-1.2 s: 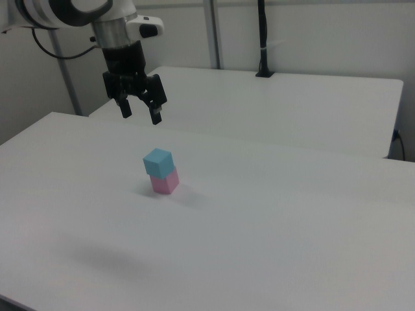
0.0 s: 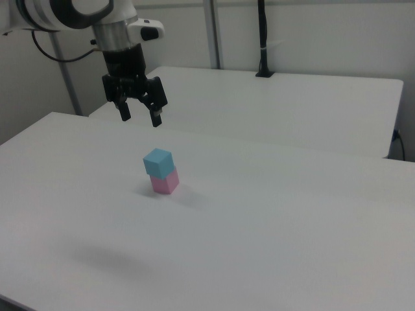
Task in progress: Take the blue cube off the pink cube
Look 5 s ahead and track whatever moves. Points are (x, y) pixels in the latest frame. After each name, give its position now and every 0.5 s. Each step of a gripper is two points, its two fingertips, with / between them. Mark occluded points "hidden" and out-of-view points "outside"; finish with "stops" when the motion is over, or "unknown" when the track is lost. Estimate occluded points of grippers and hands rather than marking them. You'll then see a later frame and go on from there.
blue cube: (159, 163) (159, 163) (159, 163) (159, 164) (159, 166) (159, 178) (160, 190) (161, 204) (168, 226) stops
gripper: (157, 125)/(129, 120) (166, 140)/(135, 137) (164, 156)/(139, 149) (162, 166)/(141, 157) (162, 166)/(145, 159) (161, 157)/(148, 152) (164, 162)/(148, 159) (167, 207)/(149, 205) (174, 226)/(156, 224) (181, 225)/(151, 222) (172, 190)/(142, 185)

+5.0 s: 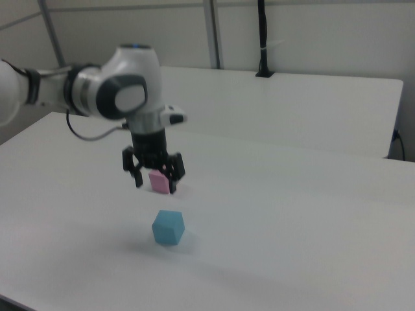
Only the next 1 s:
gripper: (174, 195)/(143, 190) (161, 143)/(132, 134) (151, 128)/(123, 120)

